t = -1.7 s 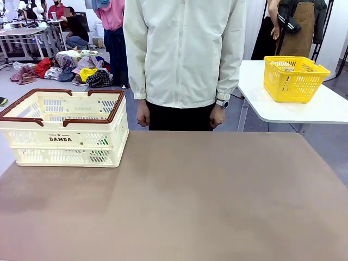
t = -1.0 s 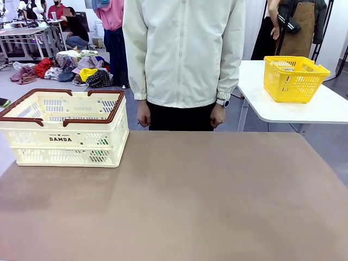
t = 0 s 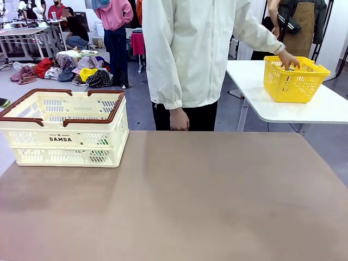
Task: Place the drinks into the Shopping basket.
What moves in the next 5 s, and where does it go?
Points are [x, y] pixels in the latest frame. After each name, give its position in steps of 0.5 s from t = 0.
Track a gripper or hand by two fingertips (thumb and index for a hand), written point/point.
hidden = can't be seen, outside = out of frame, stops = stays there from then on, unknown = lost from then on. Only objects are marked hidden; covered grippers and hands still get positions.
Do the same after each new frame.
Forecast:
blue drink can: [287, 81] [300, 54] [270, 98] [213, 161] [167, 196] stops
hand on the left: [188, 129]/[184, 133] [171, 129]/[167, 132] [151, 124]/[148, 126] [143, 114]/[140, 116] [145, 106]/[142, 108] [149, 111]/[147, 113] [154, 116]/[151, 118] [159, 120]/[156, 122] [158, 119]/[155, 121] [153, 117]/[150, 120] [147, 117]/[144, 120]
hand on the right: [287, 70]/[297, 70] [296, 49]/[308, 46] [266, 88]/[279, 92] [208, 145]/[218, 159] [166, 175]/[170, 194] [186, 158]/[191, 171] [207, 141]/[211, 149] [223, 127]/[226, 130] [221, 127]/[223, 129] [215, 124]/[217, 127] [210, 122]/[213, 125]
robot's left gripper: outside/[9, 103] outside/[9, 103] outside/[9, 103] outside/[9, 103] outside/[9, 103] outside/[9, 103] [58, 73]/[52, 102] [150, 120]/[122, 139] [159, 124]/[129, 143] [172, 144]/[137, 154] [189, 172]/[155, 165]

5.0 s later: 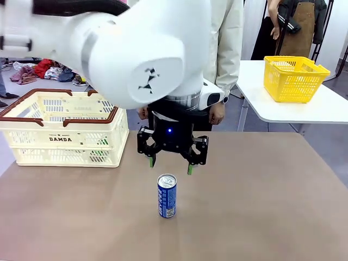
blue drink can: [167, 196] [167, 196] [167, 196] [167, 196] [167, 196] [167, 196] [167, 196] [167, 196] [165, 185] [162, 171] [159, 156]
robot's left gripper: [189, 172]/[155, 165] [184, 166]/[151, 163] [185, 167]/[153, 164] [184, 174]/[154, 172] [182, 184]/[153, 183] [183, 194]/[155, 192] [183, 197]/[155, 194] [177, 199]/[158, 196] [177, 199]/[159, 196] [177, 174]/[156, 171] [168, 153]/[146, 150]

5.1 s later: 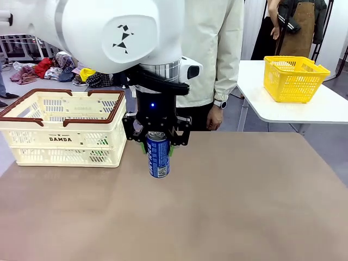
blue drink can: [158, 153] [152, 142] [104, 80] [46, 67] [33, 71] [40, 77] [40, 95] [40, 112] [43, 121] [46, 126] [49, 131]
robot's left gripper: [169, 155]/[147, 152] [170, 148]/[148, 146] [108, 71]/[89, 74] [49, 67]/[32, 71] [45, 70]/[27, 74] [51, 77]/[34, 80] [47, 95]/[32, 93] [46, 115]/[32, 113] [52, 122]/[38, 121] [54, 125]/[41, 125] [56, 126]/[43, 125]

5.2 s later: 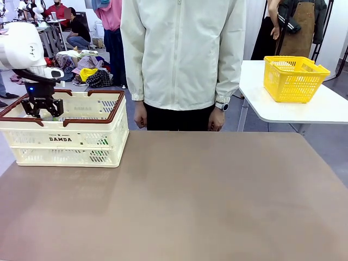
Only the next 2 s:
robot's left gripper: [56, 126]/[42, 125] [59, 121]/[37, 120] [50, 87]/[29, 90] [18, 55]/[17, 75] outside/[2, 116]

